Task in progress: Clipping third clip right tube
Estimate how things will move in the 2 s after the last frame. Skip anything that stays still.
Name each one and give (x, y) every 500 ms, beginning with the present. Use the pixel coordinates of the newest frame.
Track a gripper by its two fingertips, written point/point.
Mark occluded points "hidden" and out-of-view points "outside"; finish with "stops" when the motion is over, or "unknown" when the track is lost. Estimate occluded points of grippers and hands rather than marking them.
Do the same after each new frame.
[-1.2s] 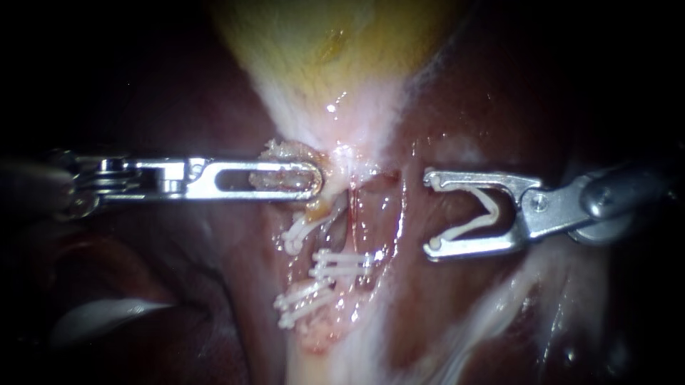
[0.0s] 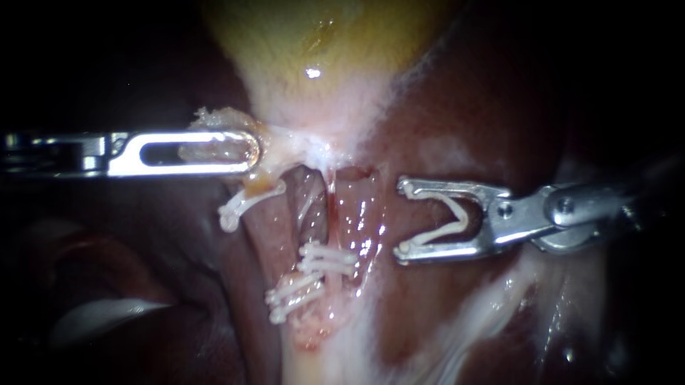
white surgical clip: (433, 219) (387, 218) (341, 217) (335, 218) (330, 220)
right gripper: (399, 186)/(396, 253) (358, 189)/(351, 249) (317, 192)/(305, 244) (305, 196)/(299, 244) (294, 199)/(296, 247)

